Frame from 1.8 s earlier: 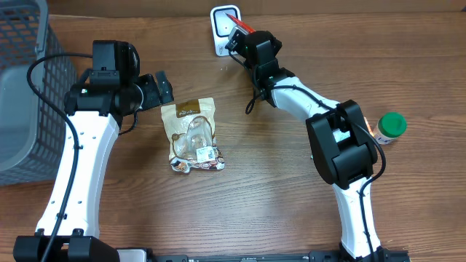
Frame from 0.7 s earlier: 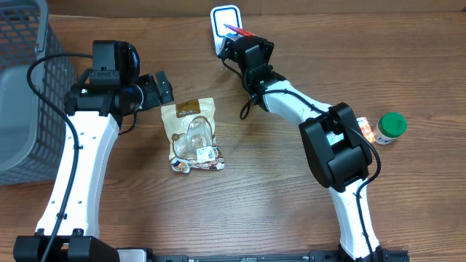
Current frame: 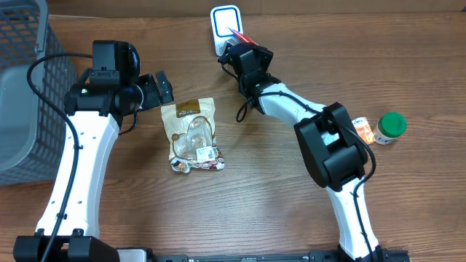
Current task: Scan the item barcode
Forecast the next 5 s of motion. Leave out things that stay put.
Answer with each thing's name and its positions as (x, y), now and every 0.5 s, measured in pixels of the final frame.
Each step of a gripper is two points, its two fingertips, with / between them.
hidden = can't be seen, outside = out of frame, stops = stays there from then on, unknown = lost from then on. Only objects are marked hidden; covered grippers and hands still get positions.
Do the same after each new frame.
red stick packet: (247, 39) (280, 62) (326, 127) (309, 131) stops
beige and clear snack pouch: (192, 135) (192, 135) (192, 135) (192, 135) (192, 135) (192, 135) (220, 138) (238, 140) (236, 137) (234, 135) (233, 134)
robot's right gripper: (265, 53)/(265, 53) (303, 94)/(303, 94) (334, 142)/(335, 142) (312, 131)/(328, 132) (226, 123)/(240, 119) (198, 139)/(212, 133) (231, 143)/(247, 142) (258, 140)/(273, 144) (257, 171)/(268, 176) (232, 184)/(243, 187) (217, 171)/(230, 173)

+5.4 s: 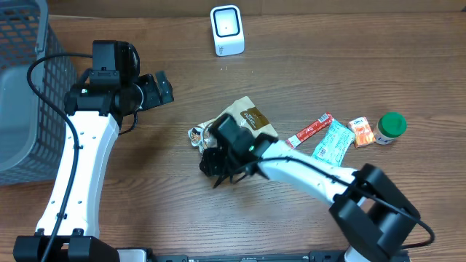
beige and clear snack pouch: (232, 134) (232, 134) (232, 134) (232, 134) (232, 134) (230, 134) (225, 135) (219, 137) (217, 136) (215, 135) (213, 133)
robot's left gripper: (134, 101)/(169, 88) (135, 101)/(169, 88) (162, 124)/(176, 119) (187, 143)/(202, 140) (194, 153)/(208, 150) (195, 153)/(207, 150) (194, 153)/(206, 150) (191, 153)/(204, 150) (190, 153)/(204, 150) (184, 153)/(200, 149) (182, 153)/(196, 150)
robot's right gripper: (208, 167)/(223, 165) (243, 130)/(262, 124) (247, 127)/(270, 118) (245, 122)/(269, 114) (244, 127)/(267, 119) (239, 137)/(260, 130) (231, 144)/(247, 139) (223, 147)/(238, 143) (224, 145)/(232, 144) (226, 148)/(230, 148) (220, 143)/(234, 141)

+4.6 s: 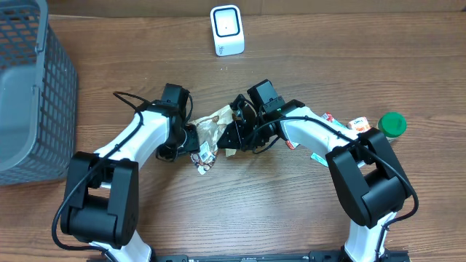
beige and clear snack pouch: (214, 135) (213, 133) (214, 130) (215, 130) (214, 130) (213, 131) (216, 136) (215, 130) (211, 102) (203, 31) (210, 2)
robot's left gripper: (183, 153)/(198, 150) (182, 153)/(196, 150) (182, 153)/(196, 150) (182, 153)/(196, 150) (182, 153)/(196, 150) (177, 155)/(195, 152) (146, 132)/(167, 126) (123, 135)/(151, 122) stops
robot's right gripper: (223, 148)/(232, 148) (221, 142)/(236, 141) (229, 118)/(250, 118) (223, 114)/(248, 111) (217, 127)/(230, 125) (224, 130)/(229, 130) (230, 133)/(234, 133) (230, 132)/(235, 132) (229, 99)/(234, 99) (226, 18)/(232, 13) (231, 6)/(238, 1)

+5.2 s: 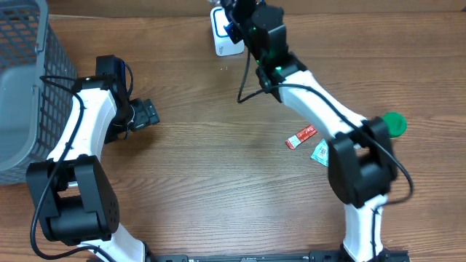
beige and clear snack pouch: (216, 1) (220, 2) (218, 5) (210, 14) (207, 15) (212, 18) (243, 84) (267, 138) (265, 144) stops
robot's right gripper: (231, 2)/outside (231, 9)/(236, 4) (228, 17)/(233, 12) (213, 35)/(217, 30) (213, 37)/(218, 33) (233, 16)/(240, 13) (271, 110)/(277, 108) (273, 133)/(300, 128) (270, 132)/(303, 125) (268, 128)/(302, 121) (268, 128)/(302, 121)

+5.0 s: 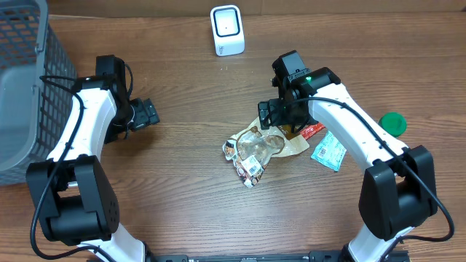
robot's right gripper: (268, 128)/(302, 121) (276, 111)/(313, 103) (296, 110)/(339, 100) (332, 137)/(380, 121) (372, 189)/(423, 170) (371, 184)/(423, 173) (358, 157)/(411, 140) (329, 148)/(373, 134) (315, 152)/(352, 141) (312, 156)/(348, 146) (322, 152)/(359, 145)

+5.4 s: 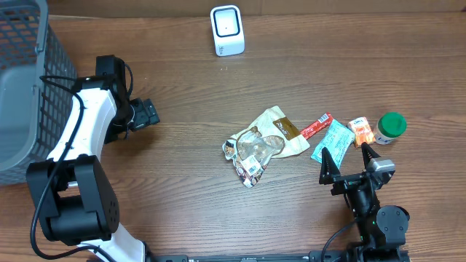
robot's left gripper: (122, 136)/(154, 122) (122, 136)/(154, 122) (89, 113)/(128, 94) (63, 136)/(110, 118) (93, 177)/(133, 161) (55, 154)/(109, 156) (92, 144)/(134, 142) (113, 155)/(151, 151) stops

